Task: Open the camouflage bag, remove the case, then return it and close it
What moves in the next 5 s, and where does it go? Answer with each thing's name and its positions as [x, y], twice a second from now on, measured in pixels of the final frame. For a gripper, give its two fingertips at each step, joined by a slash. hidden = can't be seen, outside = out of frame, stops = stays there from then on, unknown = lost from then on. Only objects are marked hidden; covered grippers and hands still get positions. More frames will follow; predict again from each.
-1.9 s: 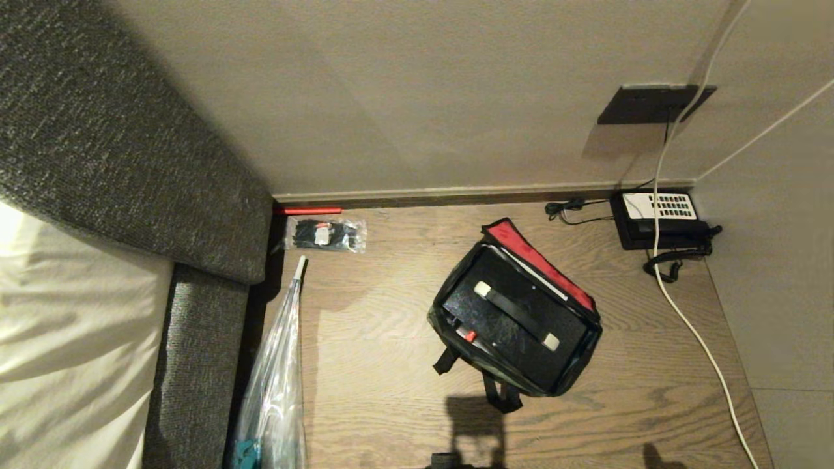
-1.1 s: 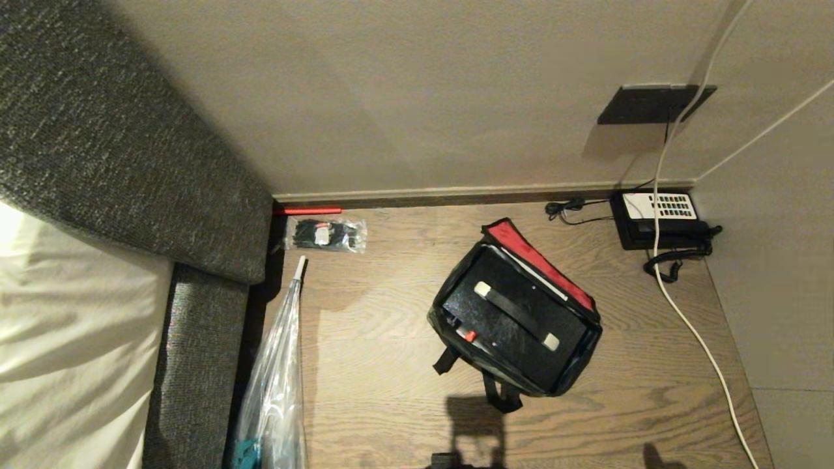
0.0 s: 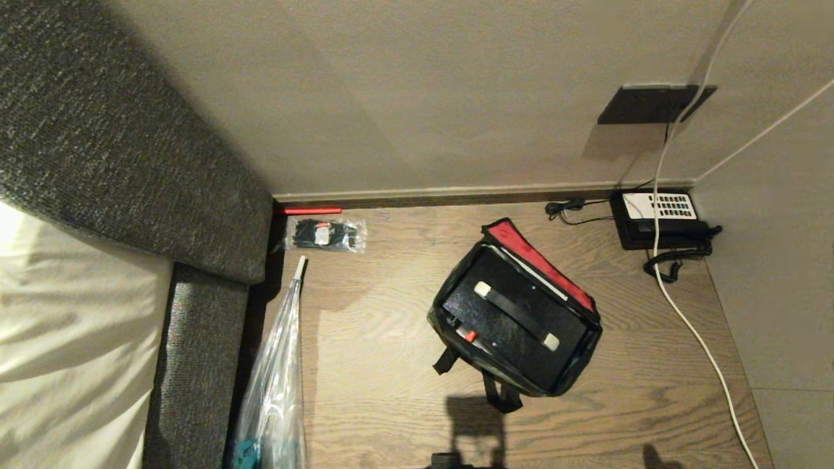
camouflage bag with red-lined flap: [515, 314] [515, 314] [516, 321] [518, 330] stops
robot's right gripper: outside outside outside outside outside outside [631, 257]/[632, 257] [613, 295]/[631, 303] [619, 308]/[657, 304] [635, 328]/[676, 309] [610, 310]/[655, 310]

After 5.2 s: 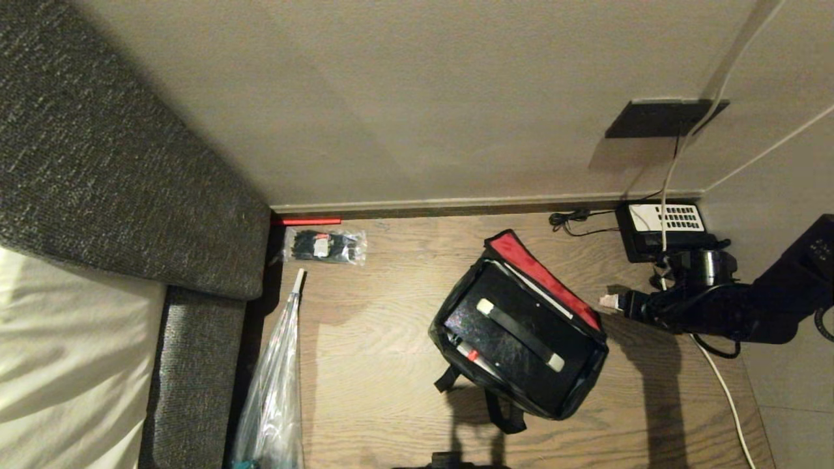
robot's right gripper: [599, 305]/[639, 317] [595, 314]/[628, 332] [598, 302]/[618, 337] [595, 302]/[613, 339] [587, 309]/[605, 344] [579, 309]/[598, 342] [578, 305]/[597, 337] [583, 310]/[594, 327] [589, 312]/[590, 313] [595, 293]/[596, 294] [599, 308]/[600, 308]

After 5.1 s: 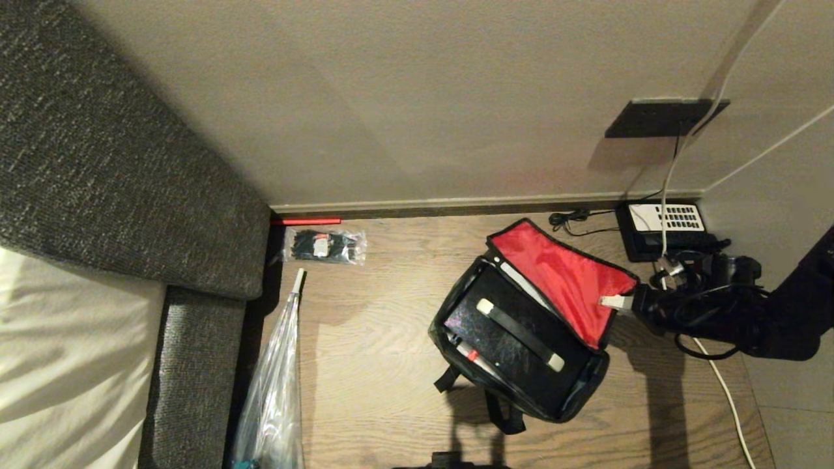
robot's right gripper: [599, 307]/[600, 308] [598, 332]/[599, 332] [598, 351]/[600, 350] [606, 392]/[606, 390] [622, 416]/[620, 411] [647, 392]/[644, 392] [710, 375]/[710, 376] outside outside outside outside

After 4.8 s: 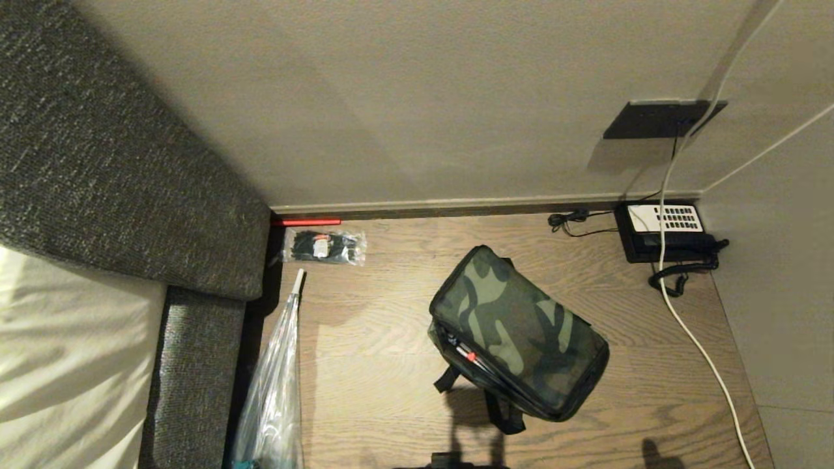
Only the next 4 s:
camouflage bag with red-lined flap: [519, 335] [519, 335] [517, 340] [512, 354] [509, 370] [506, 386] [504, 403] [502, 419] [502, 429]

